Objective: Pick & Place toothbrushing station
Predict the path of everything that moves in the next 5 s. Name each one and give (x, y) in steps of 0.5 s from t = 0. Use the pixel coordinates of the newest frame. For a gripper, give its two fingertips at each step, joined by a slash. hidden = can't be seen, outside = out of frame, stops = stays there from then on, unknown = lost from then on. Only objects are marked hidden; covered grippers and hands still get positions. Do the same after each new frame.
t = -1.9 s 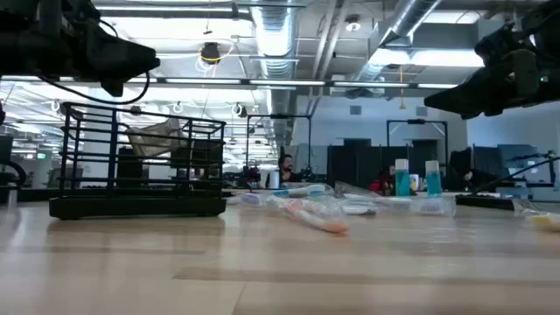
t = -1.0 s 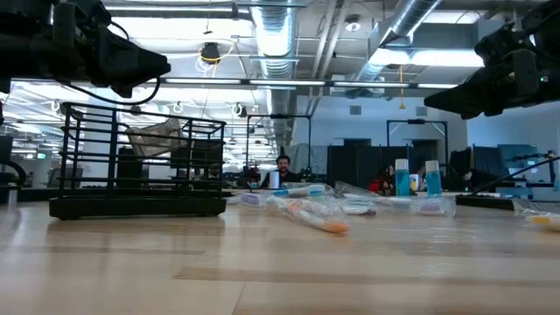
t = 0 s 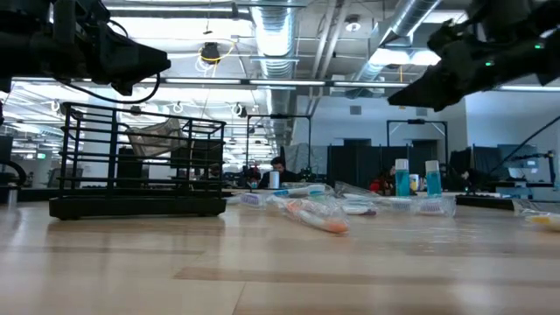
blue wrapped toothbrush: (282, 193) (282, 193) (282, 193) (282, 193) (282, 193) (282, 194) (282, 194) (281, 196) (277, 186) (270, 148) (261, 106)
robot's left gripper: (171, 63)/(168, 58) (171, 63)/(168, 58) (171, 63)/(168, 58) (171, 63)/(168, 58) (171, 64)/(168, 58) (171, 64)/(168, 58) (171, 64)/(168, 59) (171, 64)/(168, 58) (171, 64)/(168, 58) (171, 59)/(168, 52) (169, 36)/(165, 25)
robot's right gripper: (387, 102)/(387, 102) (350, 126)/(350, 126) (328, 153)/(328, 154) (320, 173)/(321, 174) (325, 183)/(325, 181) (321, 189)/(321, 187) (322, 190)/(322, 189) (326, 193)/(326, 192) (320, 175)/(320, 175) (315, 128)/(315, 128) (301, 76)/(301, 76)

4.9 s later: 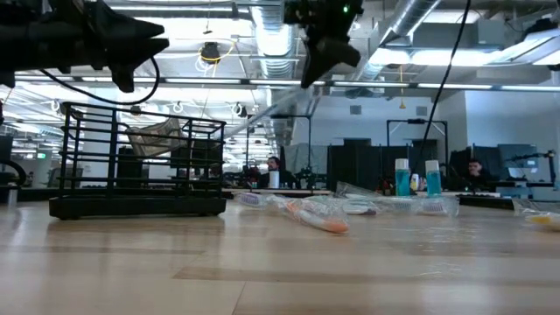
blue wrapped toothbrush: (264, 113) (249, 81) (250, 74) (252, 69) (244, 60) (242, 59) (244, 62) (245, 63) (234, 57) (197, 46) (156, 37)
robot's left gripper: (169, 41)/(165, 31) (197, 32)/(194, 21) (253, 51)/(250, 37) (270, 55)/(265, 30) (272, 52)/(266, 27) (273, 49)/(267, 27) (275, 39)/(274, 37) (274, 38)/(274, 37) (268, 33)/(268, 32) (225, 18)/(224, 18) outside
robot's right gripper: (303, 85)/(303, 85) (295, 50)/(295, 50) (296, 39)/(296, 39) (298, 31)/(298, 31) (291, 24)/(291, 24) (288, 21)/(288, 21) (288, 21)/(288, 21) (288, 22)/(288, 21) (292, 27)/(289, 18) (295, 22)/(293, 12) (302, 36)/(300, 29)

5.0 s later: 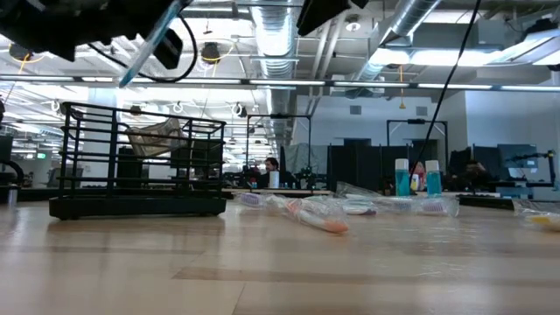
blue wrapped toothbrush: (156, 37) (137, 45) (130, 49) (130, 60) (130, 70) (128, 77) (123, 81) (119, 86) (116, 88) (115, 95) (111, 103)
robot's left gripper: outside outside (155, 7)/(154, 6) (148, 10)/(147, 9) (157, 39)/(156, 39) (156, 42)/(156, 41) (146, 46)/(145, 45) (146, 54)/(145, 53) (142, 57)/(141, 56) (143, 61)/(141, 59) (140, 69)/(138, 68)
robot's right gripper: (302, 36)/(300, 29) (308, 52)/(308, 47) (323, 67)/(323, 63) (328, 45)/(328, 46) (339, 55)/(339, 57) (342, 57)/(341, 59) stops

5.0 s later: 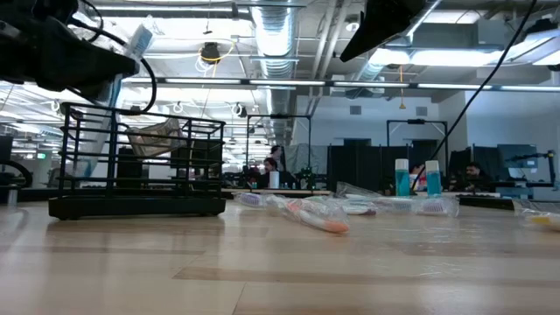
blue wrapped toothbrush: (111, 103) (109, 107) (109, 109) (107, 111) (105, 114) (104, 117) (103, 119) (103, 121) stops
robot's left gripper: (140, 69)/(138, 68) (127, 69)/(125, 68) (127, 72)/(126, 71) (129, 75)/(124, 69) (129, 81)/(120, 69) (122, 90)/(107, 79) (125, 85)/(112, 74) (127, 56)/(115, 42) (130, 1)/outside outside (187, 12)/(186, 2)

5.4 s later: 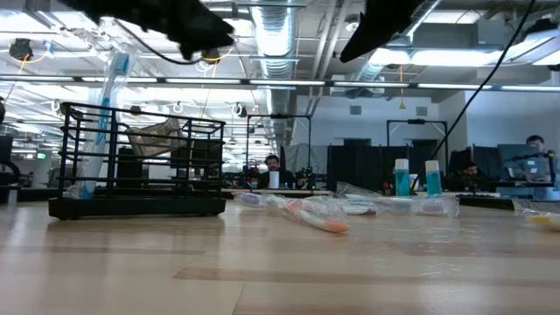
green wrapped toothbrush: (296, 201) (296, 201) (296, 201) (296, 201) (296, 201) (296, 201) (296, 201) (296, 201) (290, 186) (283, 166) (253, 99)
robot's left gripper: (233, 43)/(233, 34) (283, 102)/(285, 97) (289, 153)/(289, 154) (289, 171)/(288, 175) (292, 174)/(291, 177) (297, 187)/(296, 191) (302, 196)/(300, 200) (305, 197)/(302, 200) (303, 198)/(303, 199) (307, 156)/(307, 156) (277, 77)/(277, 77)
robot's right gripper: (343, 58)/(342, 61) (352, 63)/(349, 66) (361, 59)/(356, 63) (361, 59)/(356, 63) (361, 59)/(356, 63) (362, 60)/(357, 64) stops

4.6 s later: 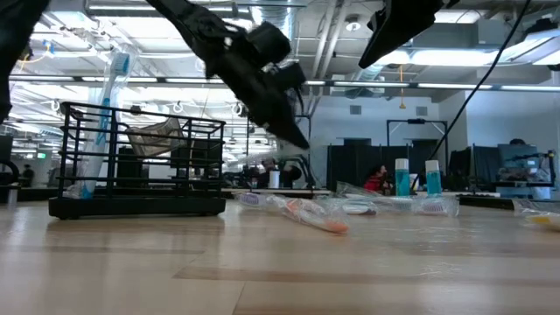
green wrapped toothbrush: (278, 154) (247, 86) (218, 62) (190, 41) (162, 25) (150, 18) (133, 17) (114, 17) (89, 19) (91, 16) (91, 22)
robot's left gripper: (303, 141)/(303, 141) (268, 67)/(268, 67) (236, 29)/(236, 29) (207, 11)/(207, 10) outside outside outside outside outside outside outside

